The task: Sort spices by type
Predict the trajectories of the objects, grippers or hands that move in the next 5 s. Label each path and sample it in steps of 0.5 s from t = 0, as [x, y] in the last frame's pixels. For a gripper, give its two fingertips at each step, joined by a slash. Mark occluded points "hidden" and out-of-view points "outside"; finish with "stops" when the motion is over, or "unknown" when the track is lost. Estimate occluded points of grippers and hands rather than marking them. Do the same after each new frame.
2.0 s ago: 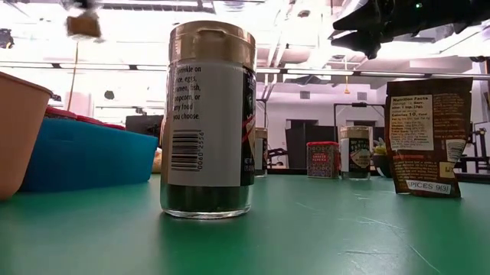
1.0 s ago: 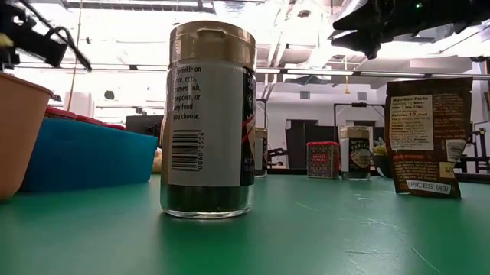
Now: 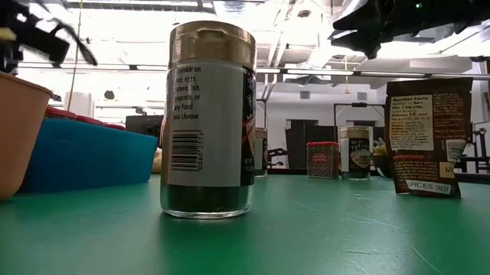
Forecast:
glass seasoning jar with gold lid: [208, 120] [208, 120] [208, 120] [208, 120] [208, 120] [211, 120] [194, 117] [52, 4] hidden hidden hidden
robot's left gripper: outside [69, 81]/[72, 68] [182, 14]/outside [224, 26]/outside [256, 64]/[226, 10] [254, 93]/[224, 55] [232, 102]/[201, 71] outside outside outside outside

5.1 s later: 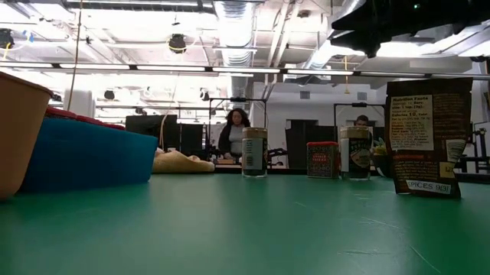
robot's left gripper: outside outside [122, 90]/[128, 83] [220, 83]/[236, 79] [256, 133]/[272, 132] [262, 143]/[275, 142] [263, 110]/[270, 107] [183, 25]/outside outside outside outside
robot's right gripper: [331, 27]/[329, 43] [331, 26]/[329, 43] [331, 26]/[329, 43] [331, 36]/[331, 50] [332, 43]/[332, 56] [333, 48]/[334, 61] [334, 49]/[334, 62] [333, 41]/[332, 56] [334, 33]/[331, 50] [331, 30]/[330, 46] [330, 30]/[330, 46]

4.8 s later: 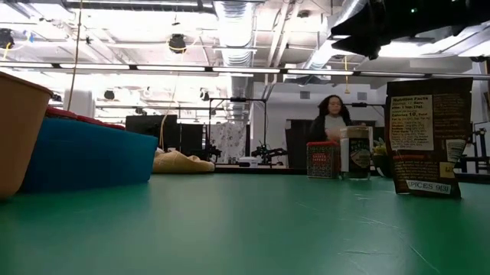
glass seasoning jar with gold lid: [355, 153] [355, 153] [355, 153] [355, 153] [355, 153] [355, 153] [357, 152] [360, 152] [330, 118] [283, 99] [251, 99]
robot's left gripper: outside outside outside [21, 41]/[10, 29] [174, 48]/[179, 45] [219, 80]/[219, 80] [213, 87]/[213, 87] [207, 84]/[205, 83] [201, 68]/[201, 62] [227, 77]/[229, 69] [237, 85]/[241, 74]
robot's right gripper: [330, 31]/[330, 47] [330, 31]/[330, 46] [330, 31]/[330, 47] [330, 30]/[330, 46] [341, 73]/[350, 81] [353, 125]/[362, 126] [352, 134]/[359, 136] [343, 136]/[349, 137] [330, 91]/[333, 97] [284, 78]/[280, 88] [251, 67]/[248, 77]

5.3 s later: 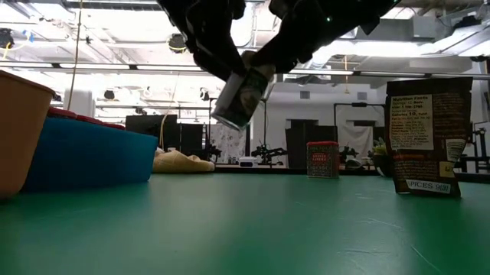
glass seasoning jar with gold lid: [243, 92] [237, 79] [231, 85] [251, 44] [264, 24] [266, 23] [262, 32] [260, 36] [234, 36] [172, 27] [40, 0]
robot's left gripper: [239, 84]/[245, 74] [242, 84]/[245, 75] [235, 86]/[237, 79] [251, 46]/[256, 35] [270, 12]/outside [265, 23]/[270, 8] [256, 17]/outside [265, 36]/[269, 21] [263, 44]/[264, 33] [192, 42]/[179, 21] [43, 7]/outside
robot's right gripper: [249, 62]/[247, 73] [244, 45]/[241, 58] [267, 31]/[264, 48] [264, 66]/[263, 82] [256, 36]/[254, 56] [256, 46]/[256, 61] [257, 60]/[257, 72] [256, 62]/[256, 74] [255, 55]/[255, 69] [284, 23]/[281, 39] [310, 19]/[310, 36]

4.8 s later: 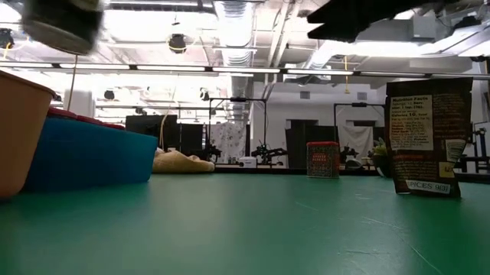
robot's left gripper: [100, 6]/outside outside outside outside outside [117, 62]/[111, 67] [144, 67]/[142, 82] [150, 82]/[144, 98] [157, 85]/[146, 97] [148, 55]/[135, 51] [150, 40]/[139, 36]
robot's right gripper: [305, 21]/[306, 36] [310, 6]/[307, 26] outside/[306, 21] outside/[306, 20] [311, 2]/[307, 23] [317, 38]/[315, 54] [312, 109]/[323, 111] [319, 134]/[330, 132] [310, 142]/[319, 139] [317, 144]/[324, 140] [307, 131]/[309, 129]

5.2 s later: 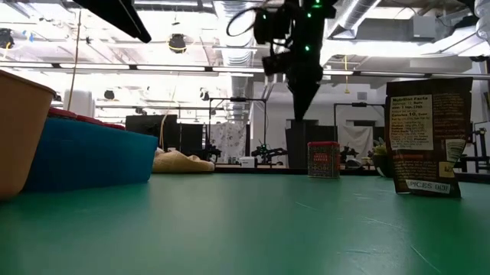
red smoked paprika tin: [324, 160] [324, 160] [324, 160] [324, 160] [323, 159] [322, 159] [310, 151] [281, 132] [251, 113] [221, 92] [204, 77]
robot's left gripper: [150, 40]/[140, 35] [151, 40]/[139, 36] [156, 47]/[148, 48] [151, 52]/[140, 53] [148, 54]/[136, 55] [146, 55]/[135, 56] [144, 57]/[132, 57] [143, 57]/[132, 57] [123, 58]/[111, 55] [173, 46]/[168, 36] [190, 68]/[195, 70]
robot's right gripper: [299, 122]/[299, 121] [305, 125]/[311, 123] [314, 145]/[317, 139] [316, 149]/[319, 142] [309, 143]/[310, 141] [309, 126]/[302, 123] [331, 150]/[322, 144] [329, 158]/[321, 152] [279, 123]/[275, 122] [222, 89]/[220, 90] [205, 70]/[204, 72]

